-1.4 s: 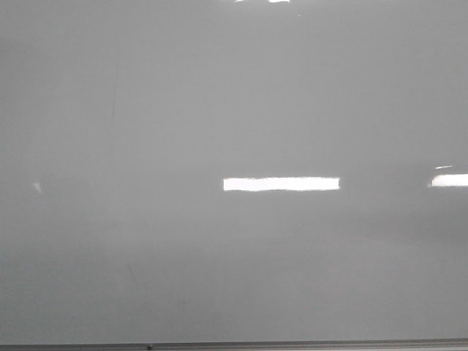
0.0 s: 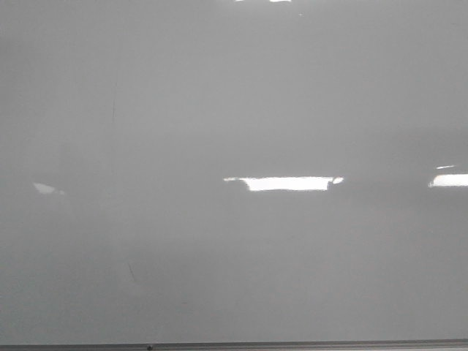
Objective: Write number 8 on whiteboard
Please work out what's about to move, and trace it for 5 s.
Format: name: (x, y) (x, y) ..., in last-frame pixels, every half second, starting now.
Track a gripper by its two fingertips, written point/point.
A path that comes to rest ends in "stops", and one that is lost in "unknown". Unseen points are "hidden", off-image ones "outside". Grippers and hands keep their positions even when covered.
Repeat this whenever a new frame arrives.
whiteboard marker with red magnet: hidden hidden hidden hidden hidden hidden hidden hidden (13, 31) (105, 63) (162, 81)
robot's left gripper: outside outside outside outside outside outside outside outside outside (84, 117)/(83, 123) (125, 133)/(123, 143)
robot's right gripper: outside outside outside outside outside outside outside outside outside outside (349, 52)/(340, 35)

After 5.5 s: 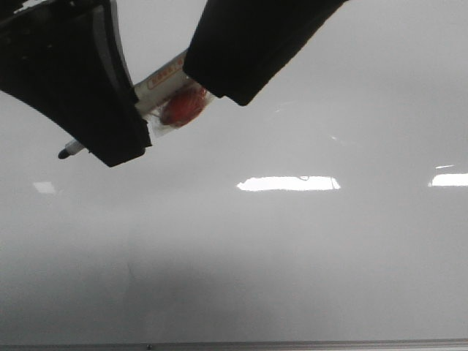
whiteboard marker with red magnet: (169, 79) (170, 78) (340, 9) hidden hidden (362, 1) (393, 59) (351, 47) (381, 27) (411, 7) (361, 12)
robot's left gripper: (132, 128)/(130, 137) (134, 122)/(129, 142) outside/(10, 3) outside outside outside outside outside outside outside/(86, 11) (310, 65)/(345, 105)
robot's right gripper: (204, 64)/(221, 49) (208, 63)/(216, 56) outside outside outside outside (402, 68)/(416, 65) (358, 55)/(372, 53) (382, 8)/(397, 6) outside outside/(464, 72)

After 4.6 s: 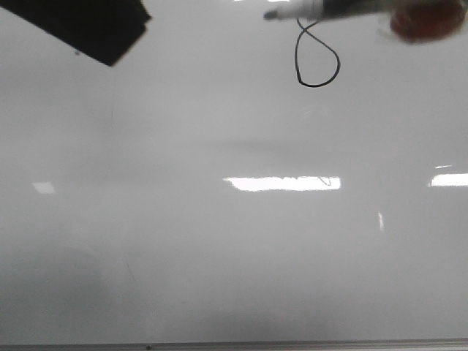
whiteboard marker with red magnet: (417, 4) (348, 14) (280, 25) (212, 36) hidden (1, 7) (1, 55) hidden (1, 90) stops
robot's left gripper: (113, 8)/(120, 23) (321, 68)/(358, 109) (333, 84)/(343, 96) (186, 50)/(193, 59) outside outside outside/(3, 97) outside/(15, 101) outside outside outside
robot's right gripper: outside outside/(464, 72) outside/(467, 75) outside outside outside outside outside outside outside outside

